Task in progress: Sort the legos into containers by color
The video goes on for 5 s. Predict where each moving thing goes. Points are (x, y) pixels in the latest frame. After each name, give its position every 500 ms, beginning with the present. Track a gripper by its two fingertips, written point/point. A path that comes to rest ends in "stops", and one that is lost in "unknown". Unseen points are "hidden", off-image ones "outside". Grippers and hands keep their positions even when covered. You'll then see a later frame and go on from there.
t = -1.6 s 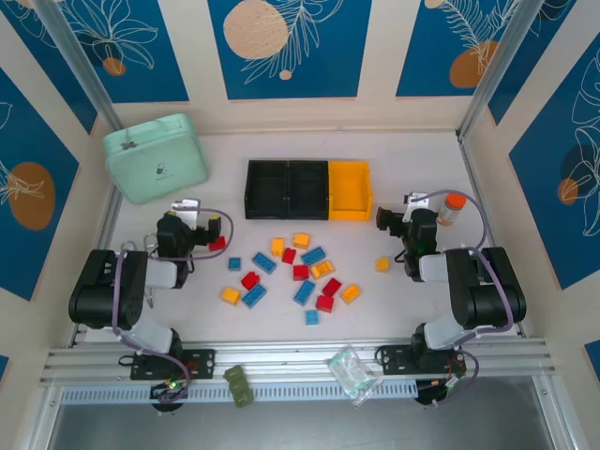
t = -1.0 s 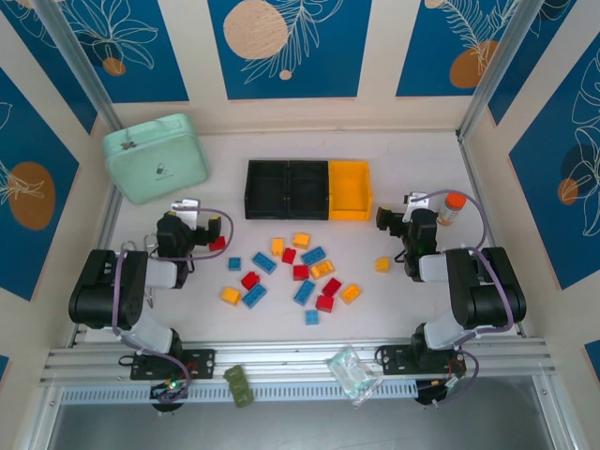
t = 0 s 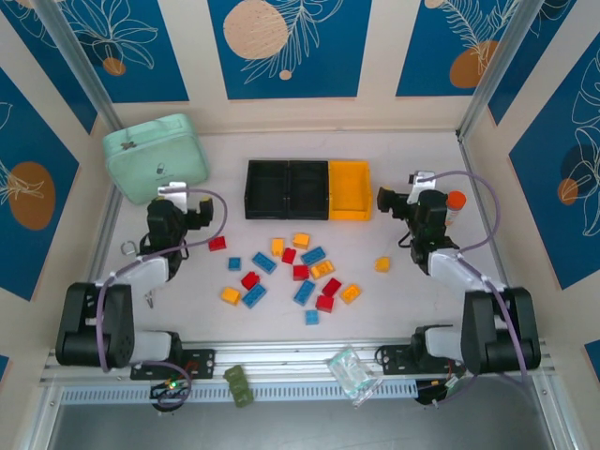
small yellow lego brick: (382, 264) (382, 264) (382, 265) (381, 265) (369, 246) (352, 200) (347, 189) (343, 190) stops
robot's left gripper: (171, 199)/(204, 199) (199, 214)/(218, 206) (256, 257)/(275, 258) (269, 272)/(288, 275) (268, 268)/(288, 271) (270, 255)/(290, 255) (267, 256)/(288, 255) (266, 257)/(287, 257) (259, 258)/(280, 258) (239, 266)/(262, 264) (205, 261)/(231, 255)
robot's right gripper: (387, 189)/(420, 191) (396, 201)/(414, 215) (378, 249)/(398, 256) (376, 265)/(386, 268) (370, 245)/(376, 247) (353, 196)/(359, 197) (348, 189)/(354, 190) (341, 190)/(352, 191) (344, 187)/(357, 189) (345, 212)/(361, 214) (323, 259)/(338, 258)

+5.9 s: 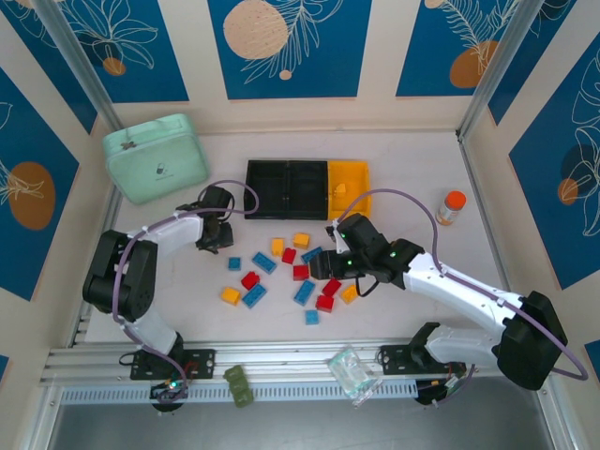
robot's left gripper: (210, 242)/(224, 240) (214, 240)/(227, 237) (242, 216)/(256, 215) (283, 199)/(297, 199) (302, 189)/(315, 189) (299, 195)/(316, 196) (300, 192)/(319, 193) (271, 222)/(291, 225) (244, 261)/(265, 267) (239, 276)/(259, 281) (237, 276)/(250, 279)
robot's right gripper: (313, 268)/(329, 267) (315, 267)/(331, 266) (323, 261)/(339, 261) (335, 254)/(352, 256) (346, 257)/(363, 260) (349, 257)/(365, 260) (348, 257)/(364, 261) (336, 263)/(352, 263) (327, 275)/(342, 273) (324, 279)/(339, 276) (324, 281)/(339, 278)

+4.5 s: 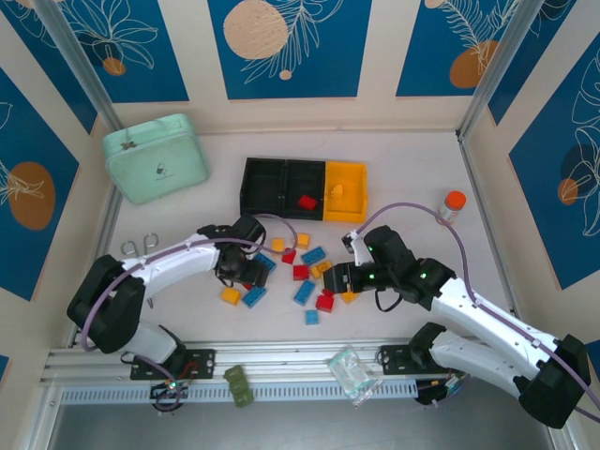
red lego brick: (250, 280) (245, 280) (252, 269) (277, 236) (300, 204) (306, 190) (307, 186) stops
robot's left gripper: (239, 276)/(259, 281) (237, 276)/(251, 279) (245, 269)/(254, 270) (272, 233)/(280, 234) (298, 197)/(306, 198) (302, 182)/(310, 182) (300, 183)/(313, 184) (295, 186)/(311, 187) (268, 210)/(286, 212) (245, 254)/(266, 249) (254, 263)/(274, 255)
robot's right gripper: (324, 279)/(339, 276) (324, 281)/(339, 278) (325, 278)/(341, 275) (333, 270)/(350, 269) (340, 264)/(357, 265) (341, 263)/(358, 264) (342, 263)/(360, 264) (342, 263)/(359, 264) (333, 263)/(351, 263) (326, 269)/(345, 267) (326, 268)/(344, 266)

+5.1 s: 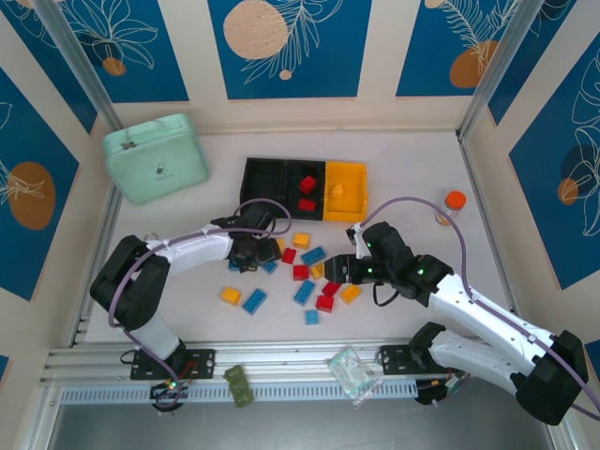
long blue lego brick: (264, 262) (264, 264) (264, 246) (265, 210) (265, 191) (266, 191) (269, 193) (274, 192) stops
robot's left gripper: (254, 264)/(274, 257) (261, 266)/(270, 263) (259, 255)/(267, 253) (262, 207)/(270, 206) (260, 185)/(268, 185) (261, 191)/(268, 192) (257, 190)/(271, 190) (249, 197)/(266, 197) (261, 252)/(277, 253) (272, 265)/(288, 266) (272, 269)/(288, 270)
robot's right gripper: (327, 268)/(345, 266) (328, 270)/(346, 268) (328, 269)/(346, 267) (325, 268)/(343, 267) (324, 267)/(342, 266) (323, 266)/(341, 265) (323, 265)/(341, 264) (332, 262)/(352, 262) (357, 271)/(382, 282) (351, 282)/(375, 295) (352, 288)/(368, 297)

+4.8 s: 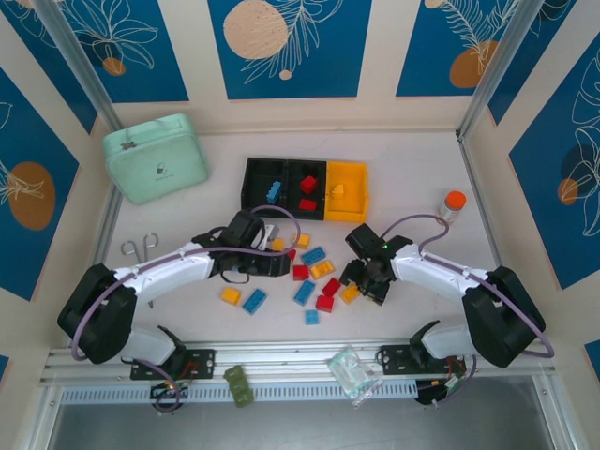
yellow lego brick: (351, 293) (354, 277) (358, 260) (354, 203) (349, 189) (342, 199) (337, 204) stops
robot's left gripper: (272, 267)/(288, 268) (274, 269)/(290, 270) (276, 267)/(291, 267) (289, 247)/(304, 246) (291, 244)/(306, 242) (290, 244)/(306, 242) (285, 247)/(301, 245) (262, 255)/(281, 253) (246, 271)/(265, 274) (245, 283)/(265, 288) (252, 296)/(268, 302)
robot's right gripper: (349, 284)/(371, 296) (357, 289)/(364, 293) (358, 253)/(365, 256) (356, 197)/(363, 200) (349, 182)/(356, 184) (342, 190)/(352, 191) (339, 184)/(353, 185) (337, 194)/(353, 197) (325, 245)/(342, 243) (320, 296)/(336, 290) (323, 297)/(339, 292)

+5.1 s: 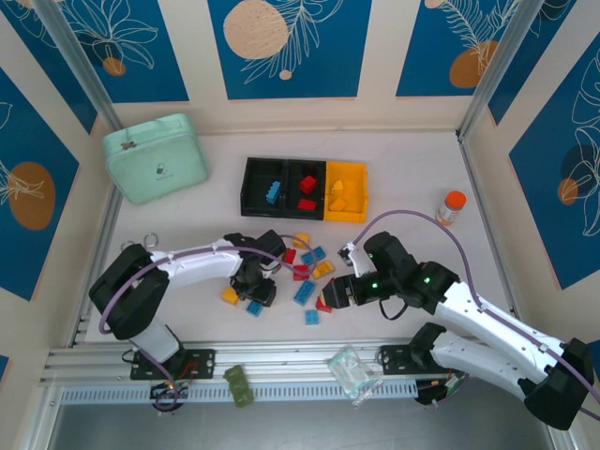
long blue lego brick: (257, 304) (264, 280) (261, 227) (260, 197) (262, 187) (259, 193) stops
yellow lego brick: (231, 295) (231, 295) (231, 295) (231, 295) (231, 295) (231, 295) (231, 295) (231, 295) (231, 295) (230, 296) (244, 272)
robot's left gripper: (255, 297)/(266, 302) (263, 279)/(271, 282) (259, 219)/(267, 220) (255, 190)/(263, 190) (258, 180)/(267, 181) (254, 183)/(270, 185) (245, 191)/(263, 192) (221, 251)/(245, 252) (219, 286)/(245, 288) (223, 295)/(237, 297) (239, 271)/(251, 273)
robot's right gripper: (323, 297)/(339, 292) (322, 295)/(338, 291) (320, 278)/(337, 275) (322, 263)/(341, 262) (326, 258)/(346, 259) (328, 256)/(348, 257) (329, 256)/(349, 257) (317, 269)/(338, 265) (308, 278)/(328, 272) (309, 279)/(329, 273) (320, 268)/(340, 264)

